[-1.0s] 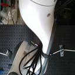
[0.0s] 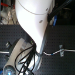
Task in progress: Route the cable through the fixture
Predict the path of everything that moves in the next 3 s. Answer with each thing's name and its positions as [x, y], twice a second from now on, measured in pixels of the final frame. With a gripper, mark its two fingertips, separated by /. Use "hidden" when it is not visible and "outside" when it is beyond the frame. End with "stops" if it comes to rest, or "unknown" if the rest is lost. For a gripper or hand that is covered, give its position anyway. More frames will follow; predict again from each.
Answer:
white cable with colored marks: [37, 49] [37, 47] [37, 47] [37, 47] [37, 48] [37, 48] [37, 48]
robot gripper: [29, 48]/[29, 50] [27, 45]/[26, 47] [23, 43]/[22, 45] [23, 43]/[22, 45] [22, 43]/[21, 45] [21, 43]/[21, 45] [21, 43]/[20, 45]

